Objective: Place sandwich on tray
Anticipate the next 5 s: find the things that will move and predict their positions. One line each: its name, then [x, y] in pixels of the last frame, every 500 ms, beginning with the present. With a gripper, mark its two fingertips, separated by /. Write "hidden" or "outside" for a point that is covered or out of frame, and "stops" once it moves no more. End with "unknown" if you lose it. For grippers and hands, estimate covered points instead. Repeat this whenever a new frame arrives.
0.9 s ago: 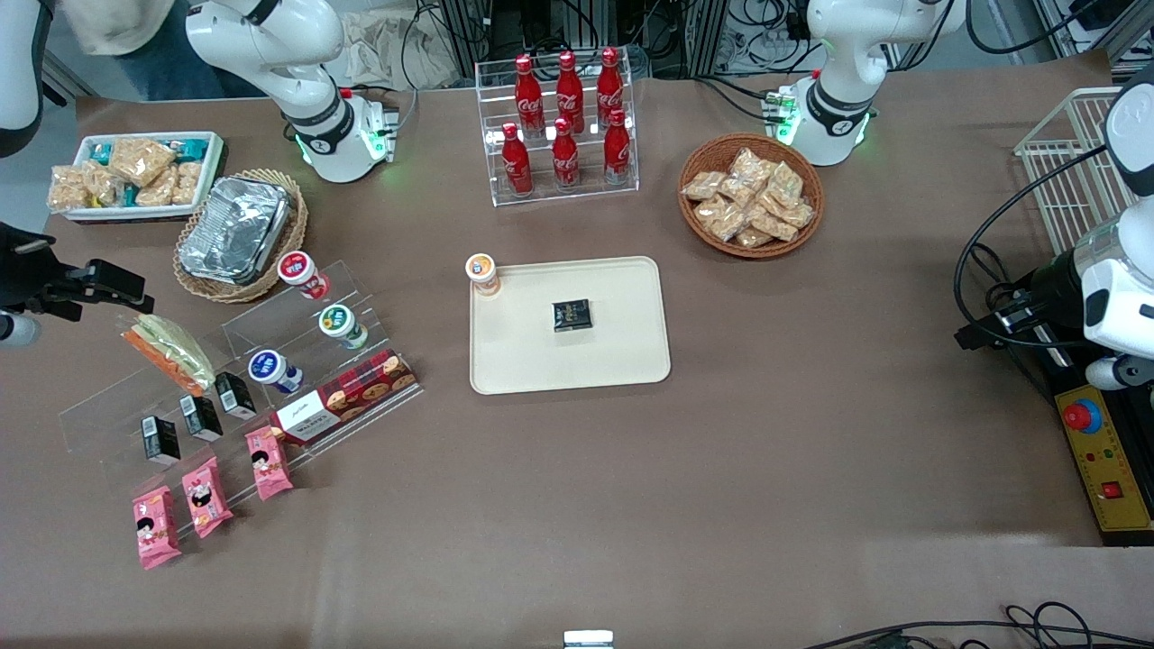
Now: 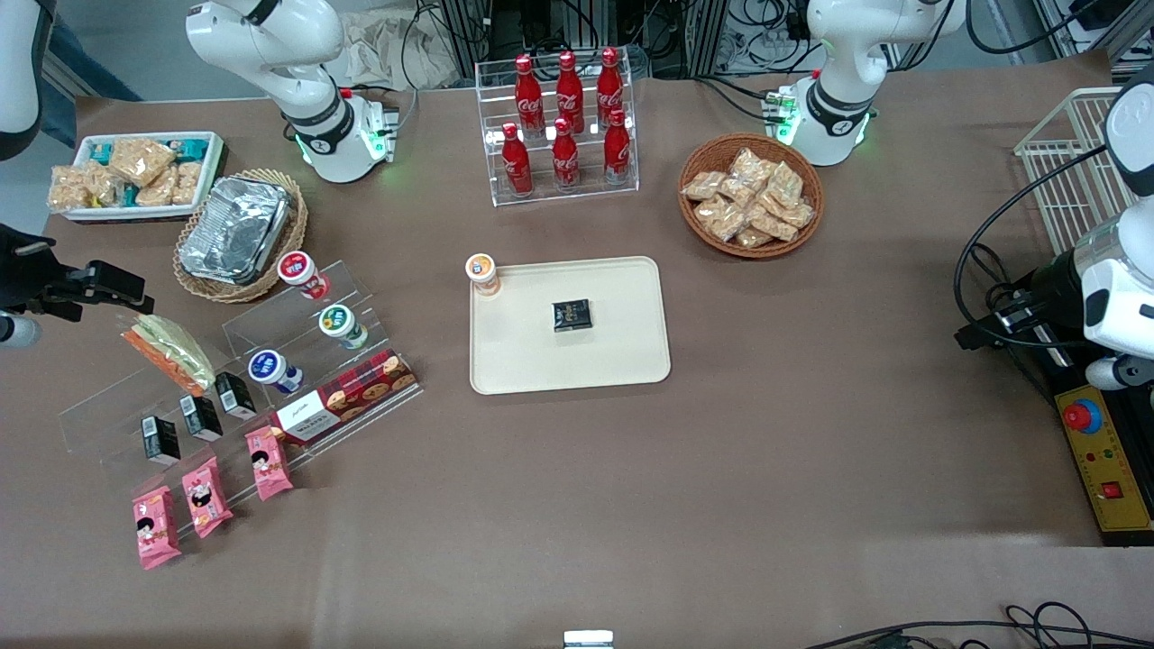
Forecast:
wrapped sandwich: [168, 350] [168, 350] [168, 350] [168, 350] [168, 350] [168, 350] [168, 350] [168, 350] [168, 355] [125, 371] [243, 378]
gripper: [85, 314]/[150, 308] [80, 315]/[145, 304] [58, 330]/[120, 304] [66, 364]/[118, 322] [104, 365]/[148, 323] [125, 370]/[164, 328] [133, 369]/[171, 327] [143, 370]/[174, 334] [159, 360]/[169, 347] [109, 369]/[117, 359] [224, 380]/[228, 369]

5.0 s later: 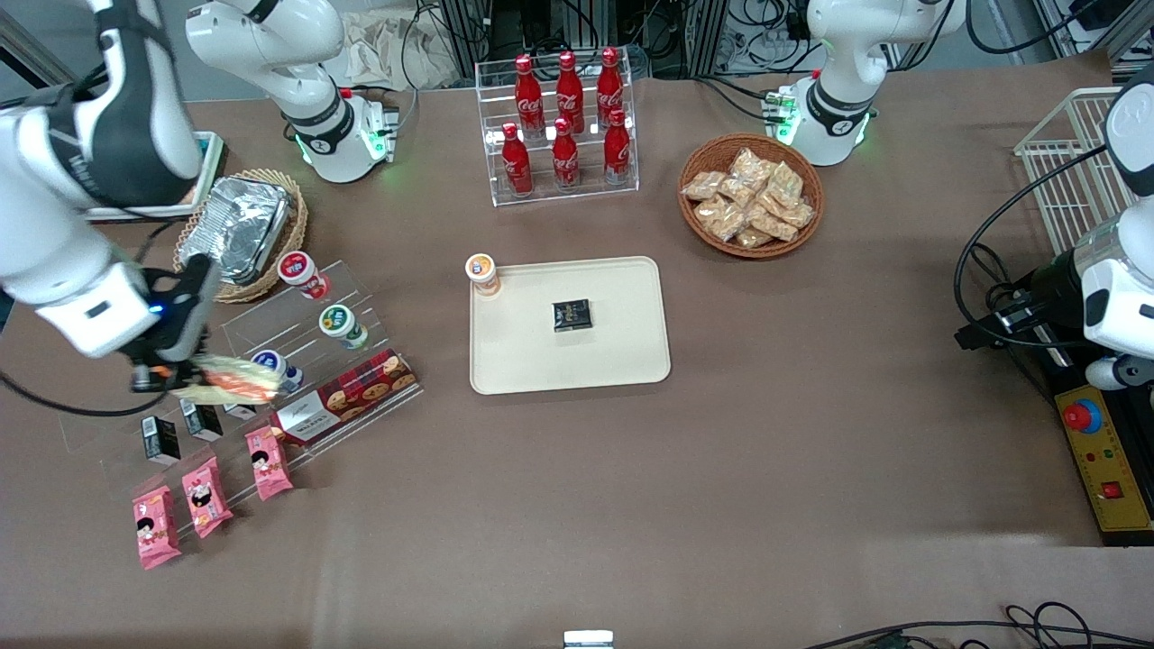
wrapped sandwich: [227, 380] [423, 351] [521, 344] [538, 354] [558, 364] stops
gripper: [212, 381]/[216, 370] [410, 352]/[410, 342] [512, 349]/[510, 340] [533, 352]/[533, 343] [552, 368]/[552, 360] [556, 377]/[556, 362] [558, 391]/[560, 349] [538, 370]/[542, 321] [411, 398]/[434, 344] [253, 408]/[297, 357] [95, 375]/[159, 334]

